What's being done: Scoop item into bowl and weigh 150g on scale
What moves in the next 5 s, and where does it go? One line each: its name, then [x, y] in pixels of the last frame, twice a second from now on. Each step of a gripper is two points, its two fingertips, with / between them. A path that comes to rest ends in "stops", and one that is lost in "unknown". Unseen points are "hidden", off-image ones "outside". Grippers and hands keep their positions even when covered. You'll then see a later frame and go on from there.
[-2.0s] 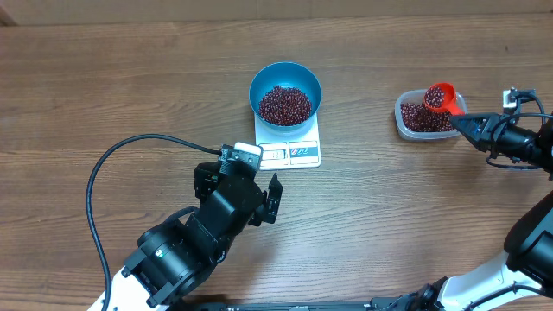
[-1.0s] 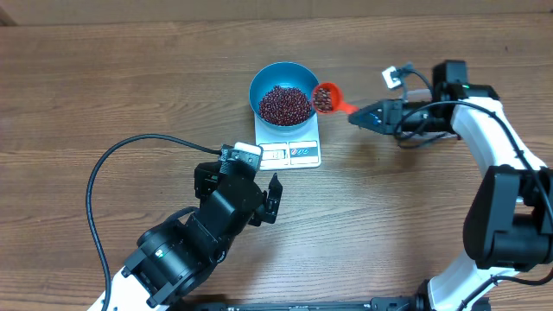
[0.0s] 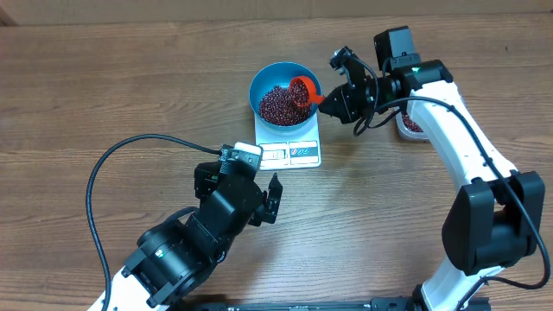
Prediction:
red scoop with blue handle tip: [310, 95] [307, 94] [301, 97] [301, 97] [301, 97] [301, 97] [300, 97] [301, 96] [321, 87] [341, 77] [375, 82]
robot's right gripper: [322, 107]/[322, 107] [320, 107]/[320, 107] [315, 108]/[315, 108] [315, 108]/[315, 108] [315, 108]/[315, 108] [315, 108]/[315, 108] [315, 108]/[315, 108] [313, 109]/[313, 109] [322, 101]/[322, 101] [355, 93]/[355, 93] [403, 93]/[403, 93]

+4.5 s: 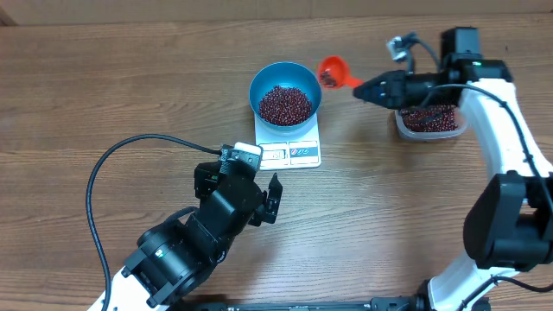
red scoop with blue handle tip: [342, 77] [377, 83] [412, 89] [446, 98] [454, 106] [454, 108] [461, 105] [442, 103] [432, 98] [425, 117] [424, 126]
robot's right gripper: [359, 93]/[359, 93] [405, 94]/[405, 94] [432, 101]/[432, 101] [452, 115]/[452, 115] [462, 125]/[462, 125] [455, 124]/[455, 124] [462, 123]/[462, 123] [441, 117]/[441, 117] [430, 109]/[436, 111] [427, 110]/[435, 113] [417, 115]/[448, 128]

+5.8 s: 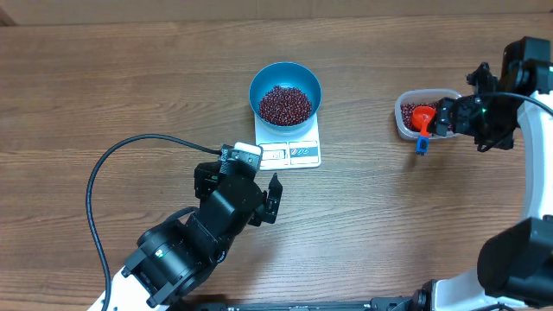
robot's left gripper: [225, 164]/[274, 178] [225, 164]/[274, 178] [225, 164]/[274, 178] [225, 164]/[274, 178] [225, 165]/[274, 178] [227, 166]/[275, 179] [244, 170]/[289, 177] [257, 173]/[299, 172] [257, 173]/[300, 172] [256, 174]/[299, 173] [253, 179]/[295, 176]

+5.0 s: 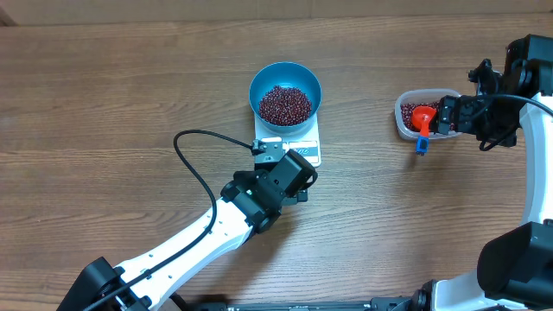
robot's left gripper: [253, 179]/[295, 176] [253, 179]/[295, 176] [253, 179]/[295, 176] [253, 172]/[296, 170] [226, 172]/[266, 169] [189, 170]/[229, 175] [156, 169]/[198, 171] [151, 174]/[195, 176] [150, 181]/[195, 182] stops

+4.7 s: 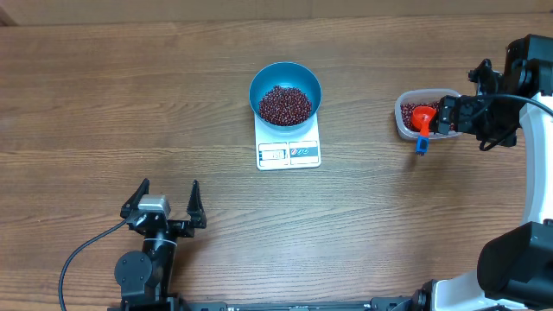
robot's right gripper: [432, 128]/[476, 136] [432, 128]/[476, 136] [433, 122]/[477, 130] [422, 92]/[471, 86] [400, 136]/[451, 118] [391, 166]/[439, 151] [395, 176]/[443, 166] [403, 174]/[449, 172] [407, 172]/[452, 173] stops

